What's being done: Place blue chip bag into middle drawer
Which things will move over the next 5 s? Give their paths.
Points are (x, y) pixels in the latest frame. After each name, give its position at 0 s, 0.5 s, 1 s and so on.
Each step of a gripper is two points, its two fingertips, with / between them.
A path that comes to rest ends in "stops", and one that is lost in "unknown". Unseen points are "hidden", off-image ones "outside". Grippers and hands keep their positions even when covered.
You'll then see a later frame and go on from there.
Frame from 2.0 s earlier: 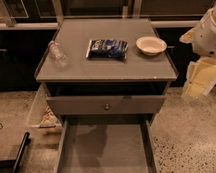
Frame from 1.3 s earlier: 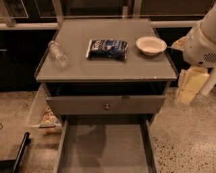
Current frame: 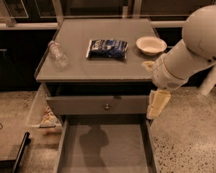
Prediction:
robot gripper with cream fingers: (142, 64)/(149, 118) (139, 58)/(142, 110) (135, 49)/(134, 99) (133, 40)/(131, 87) (129, 34)/(127, 80) (125, 29)/(123, 75) (121, 25)/(118, 70) (118, 27)/(115, 68) (117, 29)/(113, 66) (116, 29)/(111, 63) (113, 29)/(108, 61)

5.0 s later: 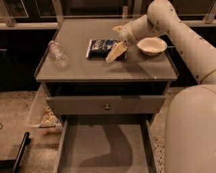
blue chip bag: (107, 49) (107, 49) (107, 49) (107, 48) (106, 47) (107, 48) (108, 50) (111, 49) (117, 52) (124, 60) (133, 74)
robot gripper with cream fingers: (113, 29)/(108, 61) (111, 34)/(106, 57) (108, 39)/(105, 54) (106, 41)/(106, 49) (106, 40)/(106, 47) (106, 41)/(106, 47) (109, 41)/(108, 47) (114, 38)/(112, 44) (121, 40)/(119, 47) (128, 48)/(127, 55) (137, 63)/(136, 70)

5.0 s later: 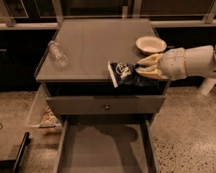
blue chip bag: (133, 74) (133, 77) (134, 86) (134, 105) (133, 113) (131, 116) (130, 118) (128, 129) (123, 139) (119, 147) (116, 150)
robot gripper with cream fingers: (137, 63)/(136, 70) (137, 66)/(136, 73) (137, 75)/(136, 82) (137, 94)/(136, 101) (136, 103)/(135, 110) (134, 106)/(133, 112) (133, 109)/(132, 115) (129, 121)/(129, 127) (125, 131)/(124, 137) (121, 139)/(120, 145) (118, 143)/(117, 148)

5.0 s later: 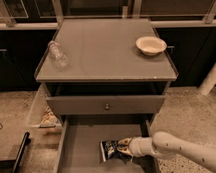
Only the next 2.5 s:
robot gripper with cream fingers: (118, 143)/(117, 148) (118, 143)/(117, 148) (117, 145)/(117, 150) (121, 134)/(118, 159) (127, 126)/(126, 167) (137, 121)/(138, 167)

